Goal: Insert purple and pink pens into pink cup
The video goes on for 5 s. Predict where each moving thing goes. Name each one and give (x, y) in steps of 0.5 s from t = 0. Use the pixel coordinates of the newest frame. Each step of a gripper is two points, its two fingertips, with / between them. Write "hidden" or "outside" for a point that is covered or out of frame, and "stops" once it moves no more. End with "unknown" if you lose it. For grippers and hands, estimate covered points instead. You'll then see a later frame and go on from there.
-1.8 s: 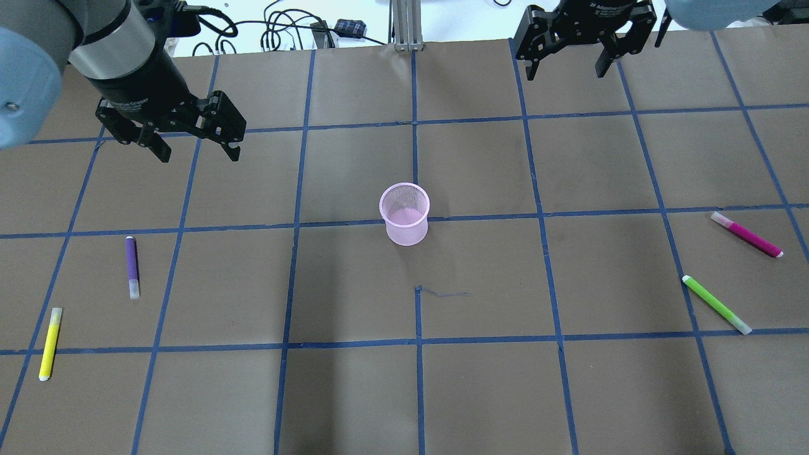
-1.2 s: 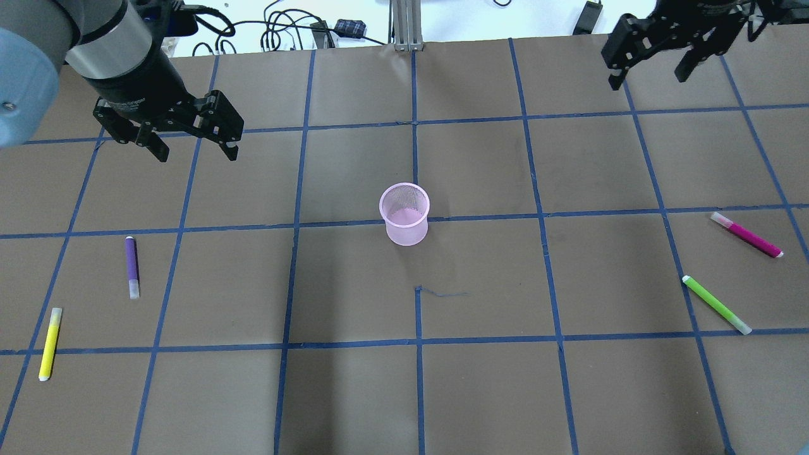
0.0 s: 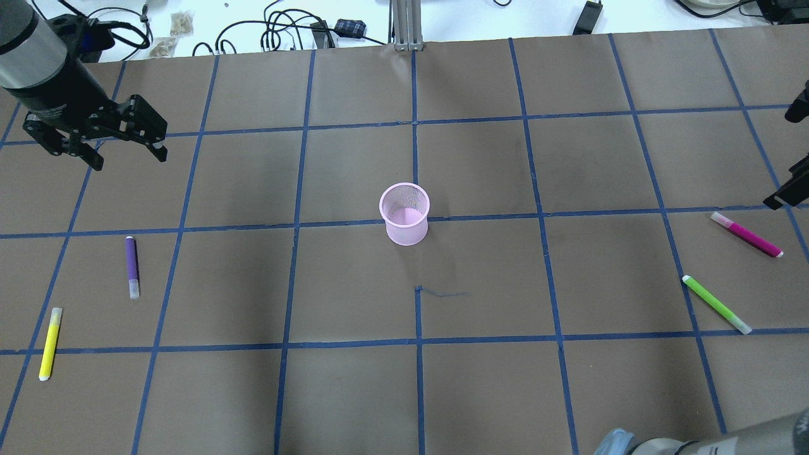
purple pen: (131, 267) (131, 267) (131, 267) (131, 267) (131, 267) (131, 267) (131, 267) (131, 267) (127, 258) (126, 226) (138, 200)
pink pen: (747, 235) (747, 235) (747, 234) (746, 233) (746, 232) (746, 230) (722, 200) (642, 154) (541, 153) (468, 174) (446, 185)
robot's left gripper: (86, 175)/(143, 164) (73, 201)/(123, 185) (86, 220)/(132, 204) (104, 235)/(147, 219) (111, 241)/(153, 225) (118, 242)/(152, 229) (125, 241)/(149, 232) (122, 244)/(136, 239) (121, 239)/(129, 237) (120, 194)/(127, 191) (134, 162)/(143, 161)
robot's right gripper: (781, 219)/(799, 187) (782, 253)/(790, 217) (765, 255)/(774, 221) (761, 251)/(769, 222) (759, 246)/(764, 228) (760, 240)/(762, 233) (742, 211)/(744, 203) (659, 161)/(660, 153) (552, 158)/(553, 150) (478, 184)/(478, 176) (459, 192)/(459, 184)

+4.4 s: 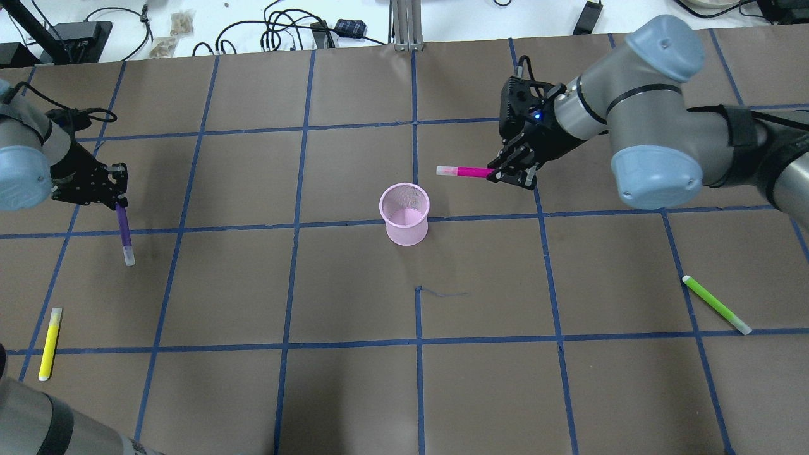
purple pen: (124, 230) (136, 205) (146, 187) (152, 185) (152, 185) (153, 184) (154, 182) (213, 157) (272, 141) (322, 152) (373, 163)
pink pen: (471, 172) (449, 183) (431, 192) (421, 196) (415, 202) (410, 209) stops
robot's left gripper: (118, 204)/(126, 201) (133, 165)/(141, 163) (142, 156)/(150, 155) (146, 154)/(154, 152) (147, 154)/(155, 152) (148, 154)/(156, 152) (148, 152)/(156, 150) (187, 122)/(195, 120) (268, 103)/(276, 100) (332, 113)/(340, 109) (364, 132)/(371, 129)
robot's right gripper: (486, 180)/(487, 171) (461, 190)/(462, 182) (451, 194)/(451, 185) (444, 195)/(443, 186) (437, 204)/(436, 195) (426, 206)/(425, 197) (430, 213)/(426, 183) (462, 189)/(461, 157) (529, 174)/(532, 140) (548, 168)/(560, 133) (535, 158)/(571, 136)

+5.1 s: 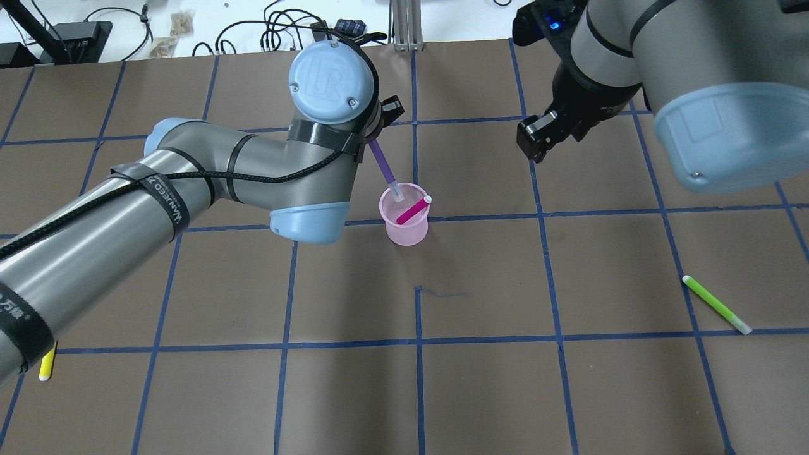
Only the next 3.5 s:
purple pen: (383, 166) (390, 182) (397, 197) (396, 202) stops
robot's left gripper: (364, 135)/(372, 131) (370, 145)/(378, 141) (375, 159)/(382, 155) (369, 165)/(389, 155) (350, 151)/(395, 130) (301, 122)/(352, 107) (245, 130)/(299, 122) (188, 149)/(246, 146)
robot's right gripper: (534, 156)/(573, 137) (528, 146)/(575, 147) (520, 148)/(575, 152) (516, 148)/(586, 153) stops

